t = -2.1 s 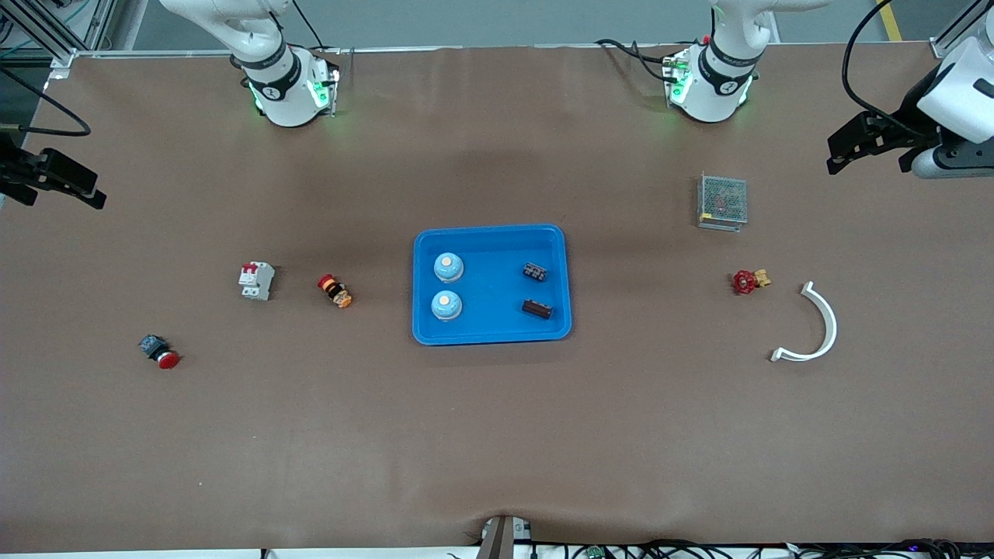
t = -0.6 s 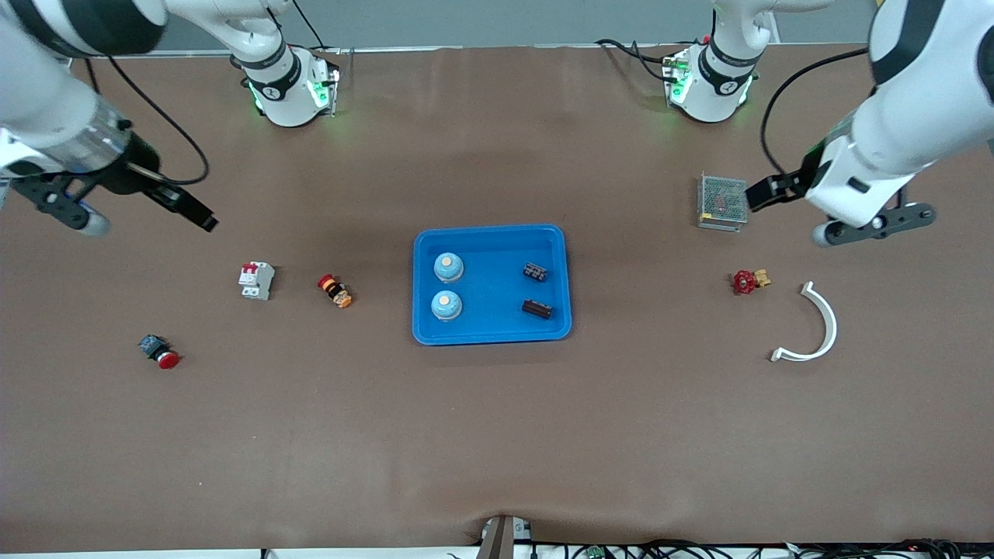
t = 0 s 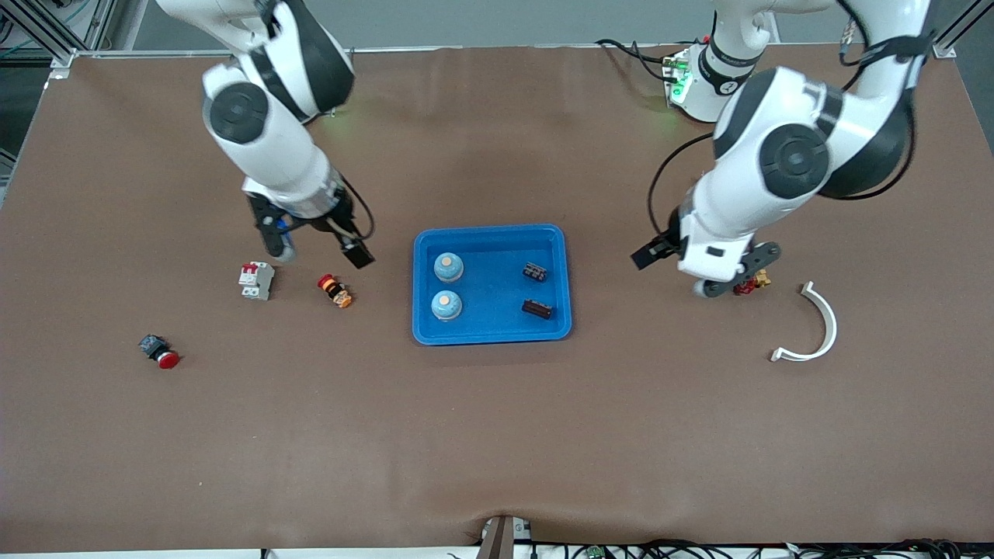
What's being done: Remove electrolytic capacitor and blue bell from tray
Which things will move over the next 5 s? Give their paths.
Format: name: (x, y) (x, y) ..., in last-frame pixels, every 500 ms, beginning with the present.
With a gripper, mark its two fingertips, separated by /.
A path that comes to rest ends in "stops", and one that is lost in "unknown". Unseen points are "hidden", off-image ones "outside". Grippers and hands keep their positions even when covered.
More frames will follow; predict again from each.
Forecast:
light blue bell: (446, 306) (446, 306) (446, 306) (446, 306) hidden hidden hidden (398, 336) (332, 353) (277, 351) (240, 337)
robot's left gripper: (645, 260)/(687, 235) (578, 271)/(609, 244) (546, 282)/(566, 257) (528, 280)/(542, 258) (527, 284)/(538, 264) (527, 279)/(536, 263) (528, 280)/(535, 269) (548, 277)/(556, 265) (612, 278)/(622, 266) (668, 267)/(679, 257) (702, 267)/(713, 258)
robot's right gripper: (347, 220)/(366, 259) (405, 247)/(419, 286) (422, 280)/(432, 319) (430, 292)/(442, 330) (442, 285)/(455, 321) (442, 298)/(450, 323) (435, 307)/(445, 332) (395, 317)/(415, 338) (323, 341)/(350, 354) (264, 338)/(292, 345) (225, 329)/(252, 332)

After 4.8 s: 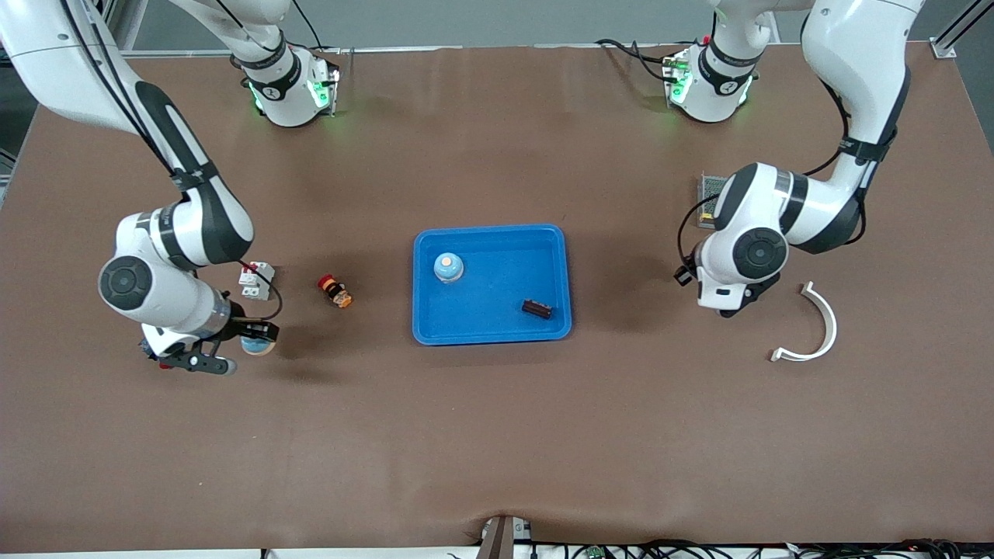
light blue bell: (256, 340) (223, 333) (206, 331) stops
robot's left gripper: (687, 265)/(699, 256) (708, 265)/(719, 256) (706, 265)/(717, 256) (701, 278)/(731, 254) (660, 291)/(690, 262) (604, 311)/(626, 275) (565, 313)/(580, 283) (538, 317)/(549, 291) (532, 317)/(541, 295) stops
robot's right gripper: (245, 332)/(272, 336) (209, 327)/(236, 328) (185, 325)/(213, 324) (189, 325)/(217, 324) (193, 326)/(222, 326) (185, 312)/(226, 318) (259, 299)/(292, 322) (360, 275)/(384, 307) (417, 255)/(439, 285) (421, 261)/(442, 290) (429, 264)/(450, 294)

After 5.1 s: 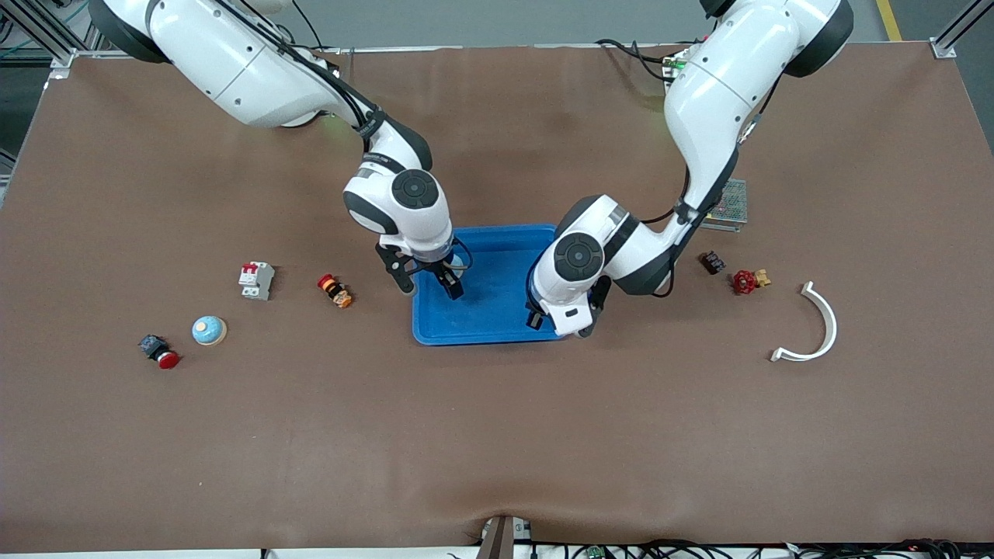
light blue bell: (449, 267) (450, 270) (451, 270) (454, 279) (405, 287) (332, 303) (287, 316) (272, 320) (268, 325) (280, 331) (284, 332)
dark brown cylindrical capacitor: (539, 309) hidden hidden hidden hidden hidden (766, 317) stops
robot's left gripper: (535, 312)/(540, 300) (560, 303)/(566, 291) (619, 306)/(627, 295) (677, 306)/(687, 295) (721, 306)/(731, 297) (743, 312)/(755, 304) (758, 320)/(769, 313) (759, 319)/(770, 312) (755, 325)/(776, 312) (764, 339)/(803, 321) (794, 346)/(841, 332)
robot's right gripper: (431, 264)/(451, 293) (439, 258)/(460, 287) (442, 260)/(460, 285) (448, 269)/(461, 289) (398, 279)/(418, 299) (313, 303)/(339, 317) (270, 314)/(296, 324) (256, 318)/(282, 326) (253, 324)/(279, 331) (266, 330)/(291, 336) (269, 332)/(294, 339)

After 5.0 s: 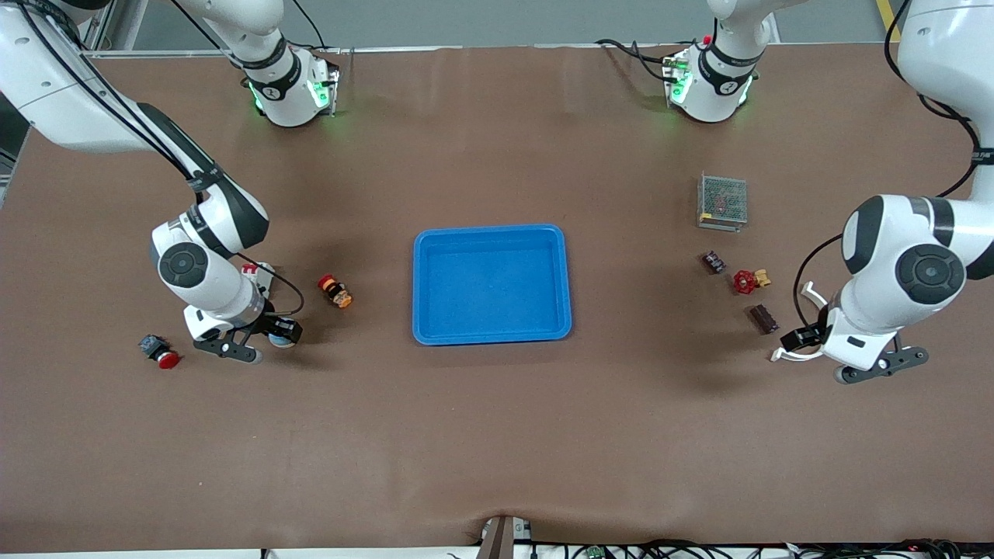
robot's left gripper: (794, 346)/(840, 332) (828, 339)/(882, 325) (832, 299)/(891, 285) (830, 249)/(895, 238) (808, 195)/(872, 187) (816, 178)/(880, 172) (821, 166)/(885, 161) (823, 172)/(887, 167) (825, 187)/(890, 182) (829, 191)/(893, 186) (837, 192)/(902, 185)
robot's right gripper: (269, 332)/(294, 339) (264, 331)/(296, 339) (245, 329)/(287, 338) (179, 344)/(228, 347) (159, 348)/(211, 347) (112, 339)/(171, 336) (59, 291)/(123, 291) (7, 243)/(75, 245) outside/(64, 229) (0, 205)/(62, 210) (16, 196)/(75, 200)

